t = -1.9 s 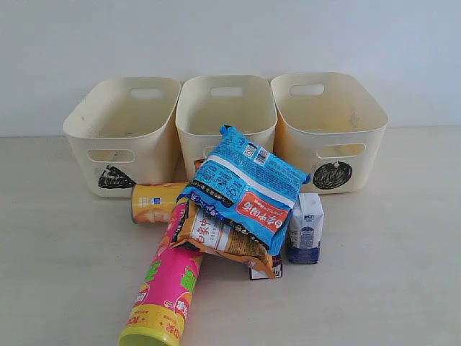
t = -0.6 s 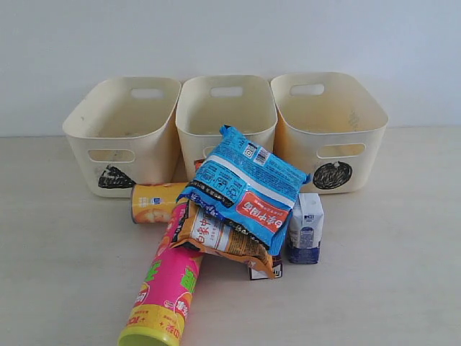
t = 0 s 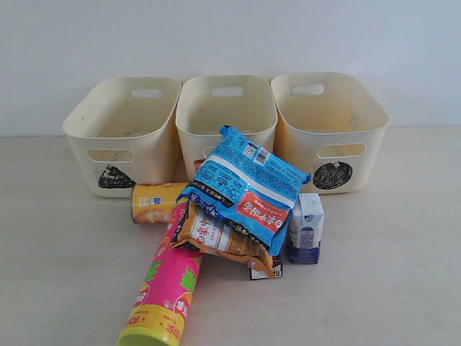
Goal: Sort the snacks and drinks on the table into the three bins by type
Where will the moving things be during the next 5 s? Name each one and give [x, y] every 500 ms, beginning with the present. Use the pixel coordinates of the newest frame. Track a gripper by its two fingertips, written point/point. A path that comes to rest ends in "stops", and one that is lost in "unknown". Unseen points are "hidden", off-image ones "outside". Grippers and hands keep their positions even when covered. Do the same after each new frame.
blue noodle packet: [245, 189] [245, 189] [245, 189] [246, 191] [248, 192] [249, 190] [258, 160] [275, 99] [333, 42] [325, 56] [314, 103]
robot's right gripper: outside [295, 179]/[295, 179] [212, 227]/[249, 172] [204, 215]/[233, 164] [217, 208]/[248, 162] [228, 190]/[241, 172] [231, 164]/[246, 145] [242, 101]/[260, 81] [301, 38]/[321, 24] [298, 52]/[316, 41] [285, 83]/[313, 66]

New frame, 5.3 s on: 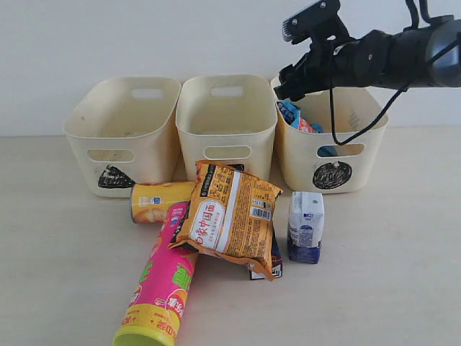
orange noodle packet: [228, 216] [228, 216] [228, 216] [228, 216] [228, 216] [228, 216] [229, 216] [230, 216] [238, 208] [258, 164] [279, 121]
robot's right gripper: [282, 81]/[317, 61] [304, 64]/[304, 63] [284, 127]/[284, 127] [212, 254]/[212, 254] [194, 288]/[209, 241] [200, 268]/[223, 196] [213, 274]/[230, 202] [219, 253]/[235, 189] [237, 233]/[244, 203] [245, 212]/[251, 189] [246, 154]/[252, 140]

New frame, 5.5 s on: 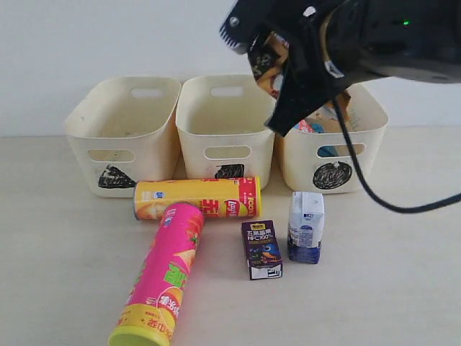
orange noodle packet: [299, 78] [331, 67] [320, 112] [324, 121] stops
white and blue milk carton: [305, 228] [305, 228] [305, 228] [305, 228] [305, 228] [305, 228] [306, 228] [306, 228] [308, 222] [320, 195] [313, 140]
robot's right gripper: [297, 74]/[306, 60] [339, 64]/[349, 58] [309, 79]/[346, 63] [355, 53]/[380, 39] [383, 121]/[384, 120] [319, 173]/[322, 171] [284, 210]/[339, 184] [274, 227]/[326, 206] [281, 223]/[310, 210] [293, 224]/[319, 206] [282, 125]/[312, 106]

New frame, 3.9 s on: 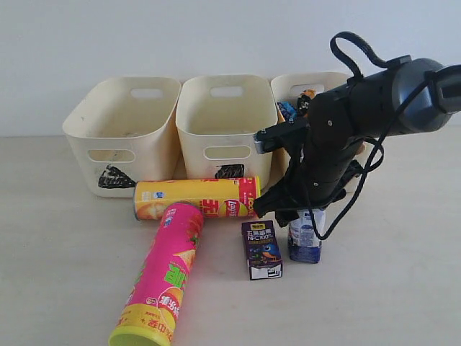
white and blue milk carton: [306, 228] [317, 200] [319, 159] [276, 95] [238, 105] [229, 157] stops
pink chip can: [160, 277] [160, 277] [160, 277] [160, 277] [161, 280] [162, 288] stops
robot's right gripper: [279, 224]/[311, 210] [288, 228]/[315, 212] [289, 152]/[318, 132] [246, 62]/[278, 47] [214, 73]/[242, 61] [210, 82]/[253, 64] [256, 74]/[256, 73] [284, 144]/[286, 143] [241, 223]/[285, 207] [231, 269]/[284, 240] [229, 270]/[284, 242]

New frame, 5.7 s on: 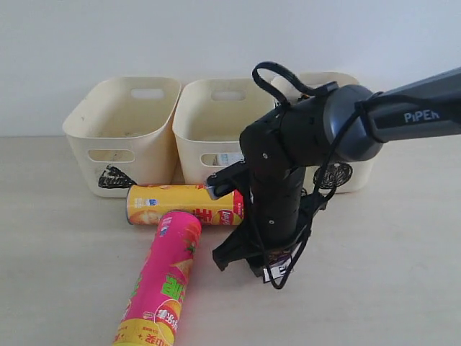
purple juice box: [269, 252] [285, 213] [243, 94] [240, 130] [240, 144] stops
robot's right gripper: [255, 270]/[280, 254] [271, 233]/[296, 213] [236, 114]/[260, 100] [226, 115]/[250, 102] [242, 109]/[255, 102] [281, 102]/[281, 102] [383, 98]/[383, 98] outside outside outside outside

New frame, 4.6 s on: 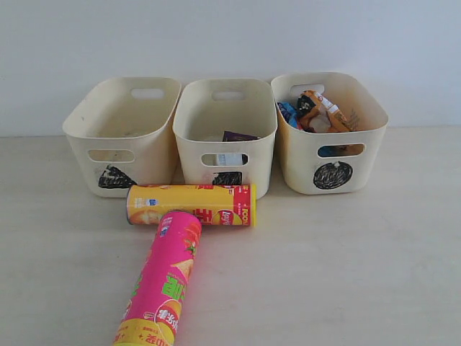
robot's left gripper: outside outside outside outside outside outside outside outside outside outside [75, 188]/[77, 190]

